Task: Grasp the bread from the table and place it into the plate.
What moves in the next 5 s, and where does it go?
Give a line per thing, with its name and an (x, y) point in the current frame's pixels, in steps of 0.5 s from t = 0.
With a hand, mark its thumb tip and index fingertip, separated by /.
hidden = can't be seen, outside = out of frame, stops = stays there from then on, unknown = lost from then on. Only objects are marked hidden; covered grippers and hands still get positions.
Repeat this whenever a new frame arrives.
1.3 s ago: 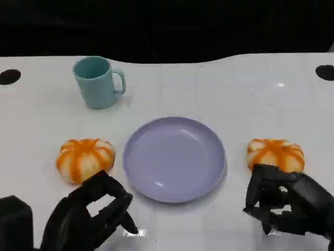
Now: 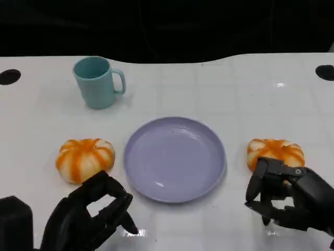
orange-striped bread bun: (276, 161) (276, 161) (276, 161) (276, 161) (276, 161) (275, 161) (275, 157) (275, 151) (276, 145) (252, 133) (227, 127)
hand on the left: (130, 196)/(124, 197) (131, 196)/(125, 197) (131, 193)/(126, 195) (133, 193)/(127, 194) (134, 192)/(127, 193) (135, 193)/(128, 194) (136, 194)/(129, 195) stops
hand on the right: (245, 203)/(249, 199) (257, 189)/(243, 158) (270, 191)/(248, 138) (279, 194)/(248, 139) (285, 192)/(249, 142) (284, 190)/(248, 147) (278, 185)/(248, 148) (271, 175)/(249, 145) (265, 166)/(250, 142) (244, 155)/(227, 131) (221, 151)/(201, 127)

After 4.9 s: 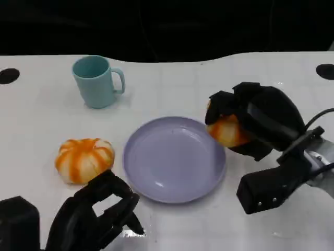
orange-striped bread bun: (233, 123) (200, 143) (194, 149) (188, 158) (188, 167) stops
hand on the right: (228, 147)/(208, 123) (195, 166)/(175, 145) (198, 173)/(167, 145) (198, 180)/(158, 144) (197, 188)/(157, 140) (213, 193)/(175, 143) (243, 208)/(218, 175) (252, 223)/(244, 210) (249, 228)/(248, 224) (247, 222)/(247, 218) (246, 220)/(246, 216)

